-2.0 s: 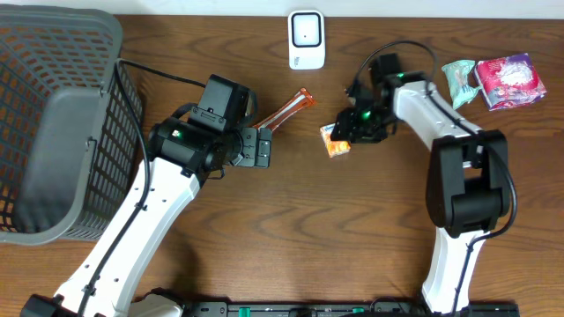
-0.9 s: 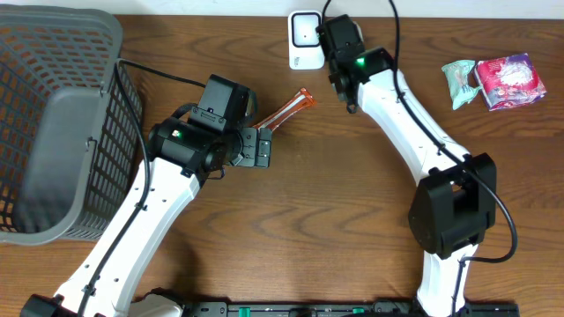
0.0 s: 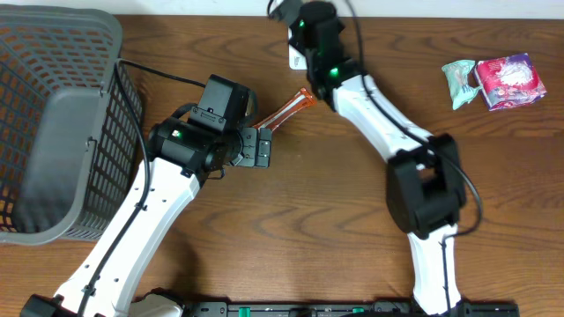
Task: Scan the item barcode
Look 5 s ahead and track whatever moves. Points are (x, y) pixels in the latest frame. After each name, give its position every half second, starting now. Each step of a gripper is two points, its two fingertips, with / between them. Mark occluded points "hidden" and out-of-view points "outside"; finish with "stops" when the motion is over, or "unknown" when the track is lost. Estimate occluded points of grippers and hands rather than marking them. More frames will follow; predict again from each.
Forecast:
small orange box: hidden hidden hidden hidden hidden (444, 81) (421, 81) hidden (421, 81) stops
right gripper: (298, 32)/(312, 26) (301, 32)/(315, 26) (304, 32)/(318, 25) (348, 42)/(363, 36) (403, 55)/(418, 51) (438, 79)/(455, 76) (416, 55)/(458, 51) (317, 88)/(344, 48) (271, 104)/(304, 113) (275, 112)/(300, 119) (278, 120)/(296, 126)

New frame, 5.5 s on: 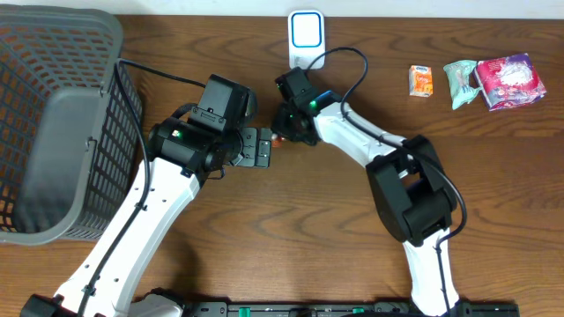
red-orange candy bar: (291, 120) (326, 126) (326, 126) (326, 126) (330, 126) (332, 125) (339, 123) (339, 115) (343, 144) stops
right gripper: (282, 129)/(293, 132) (323, 123)/(333, 127) (317, 114)/(345, 125) (308, 107)/(328, 134) (318, 103)/(322, 138) (324, 119)/(333, 128) (331, 121)/(342, 122) (336, 106)/(342, 109) (368, 119)/(383, 133) (350, 117)/(371, 113) (316, 142)/(340, 115)

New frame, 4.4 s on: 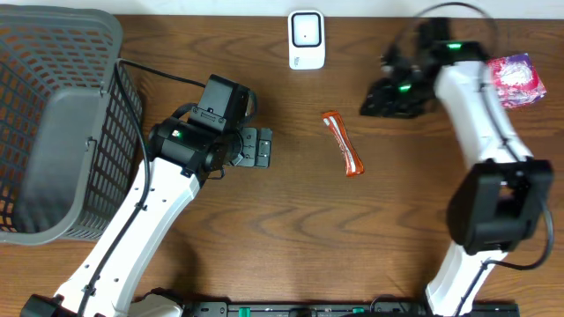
red-orange candy bar: (343, 144) (343, 144) (343, 144) (343, 144) (337, 129) (336, 143) (342, 147) (347, 146) (346, 144) (335, 100) (332, 44)
right gripper: (360, 112)/(379, 113) (314, 139)/(339, 113) (324, 154)/(344, 123) (335, 146)/(346, 139) (332, 130)/(342, 128) (335, 144)/(341, 146) (356, 139)/(367, 144) (351, 139)/(372, 137) (338, 146)/(355, 142) (329, 106)/(340, 103) (324, 50)/(337, 48)

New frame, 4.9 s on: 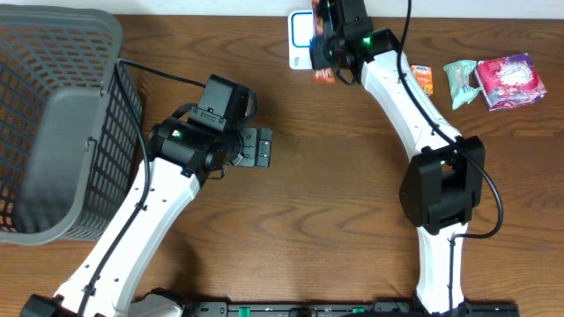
red-orange candy bar: (323, 43) (368, 47) (414, 50) (433, 67) (440, 79) hidden (440, 79) stops
right gripper: (316, 49)/(328, 48) (360, 52)/(374, 50) (405, 54)/(419, 52) (420, 62)/(449, 61) (410, 80)/(455, 80) (374, 112)/(428, 112) (394, 176)/(451, 176) (402, 210)/(458, 206) (402, 211)/(458, 208) (405, 189)/(458, 187) (397, 187)/(450, 182)

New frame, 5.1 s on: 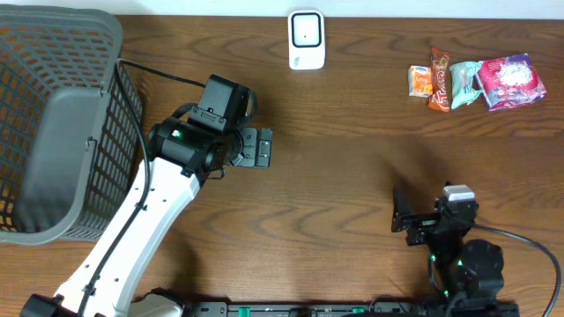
left gripper: (203, 143)/(261, 148) (203, 143)/(261, 148) (203, 143)/(261, 148) (203, 143)/(261, 148) (203, 143)/(261, 148) (203, 143)/(261, 148) (202, 146)/(260, 152) (189, 160)/(246, 165) (174, 165)/(229, 170) (171, 164)/(222, 170) (174, 166)/(219, 173)

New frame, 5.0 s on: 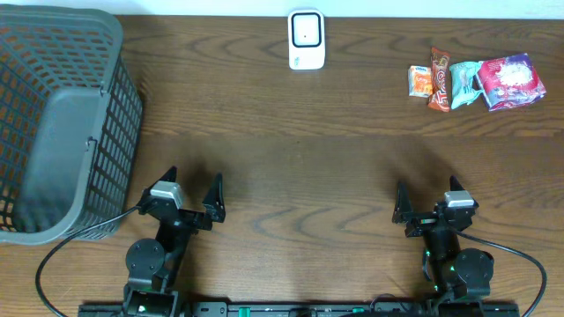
left gripper: (174, 166)/(219, 173) (165, 171)/(213, 176) (156, 175)/(206, 178) (151, 178)/(201, 179) stops

